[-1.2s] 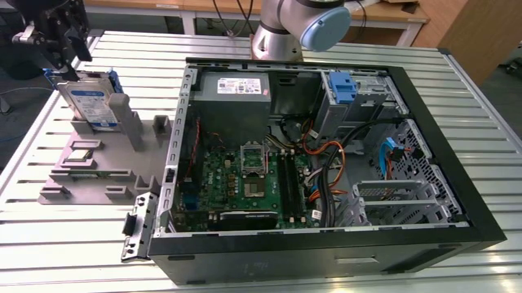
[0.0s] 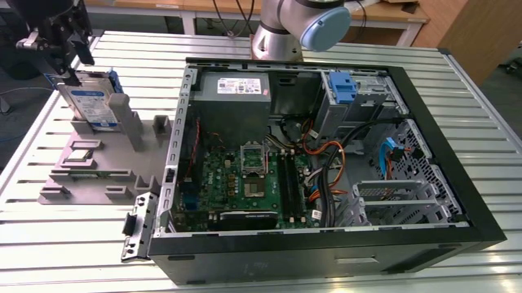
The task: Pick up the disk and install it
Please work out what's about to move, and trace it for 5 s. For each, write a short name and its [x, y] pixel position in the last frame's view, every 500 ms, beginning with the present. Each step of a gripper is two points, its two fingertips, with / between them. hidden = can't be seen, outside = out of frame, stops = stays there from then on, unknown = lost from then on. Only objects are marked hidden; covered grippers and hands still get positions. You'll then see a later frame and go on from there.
black two-finger gripper: [75, 85]/[89, 64] [76, 86]/[90, 66] [77, 87]/[91, 67] [78, 89]/[92, 69] [79, 90]/[93, 70] [80, 91]/[93, 72] stops

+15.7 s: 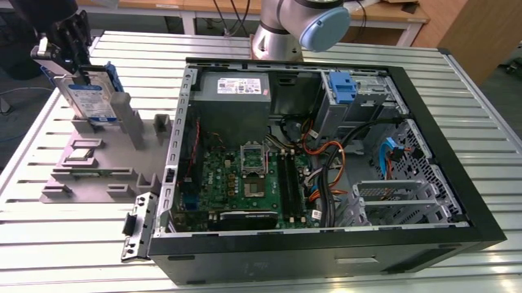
hard disk in blue caddy: [92, 96] [92, 96] [91, 95] [90, 92] [87, 87] [84, 82] [82, 78] [79, 74] [78, 71] stops
black two-finger gripper: [82, 84]/[86, 77] [82, 84]/[86, 77] [81, 82]/[86, 75] [80, 79]/[84, 72] [77, 74]/[81, 67] [74, 68]/[78, 62] [71, 62]/[75, 56] [67, 57]/[71, 51] [66, 55]/[70, 48] [66, 54]/[70, 48] [64, 51]/[68, 44]

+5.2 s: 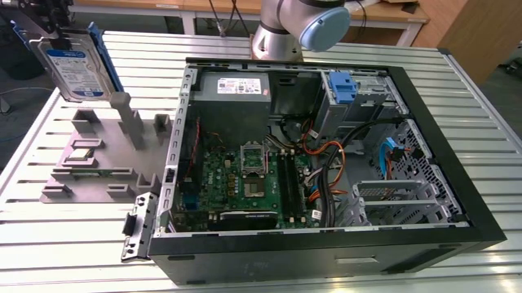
hard disk in blue caddy: [75, 66] [72, 60] [68, 53] [65, 48] [64, 45] [64, 45] [62, 42] [59, 37] [56, 32] [55, 28] [53, 26]
black two-finger gripper: [63, 49]/[67, 42] [59, 42]/[63, 35] [54, 34]/[58, 27] [50, 27]/[55, 21] [47, 23]/[52, 16] [47, 23]/[52, 16] [46, 20]/[51, 14] [42, 13]/[46, 7] [38, 7]/[43, 2] [36, 3]/[41, 1] outside

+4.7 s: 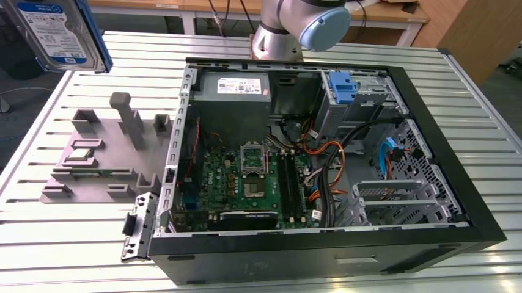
hard disk in blue caddy: [54, 26] [53, 25] [53, 25] [53, 25] [51, 22] [51, 20] [50, 19] [49, 17] [46, 12] [44, 8] [43, 5]

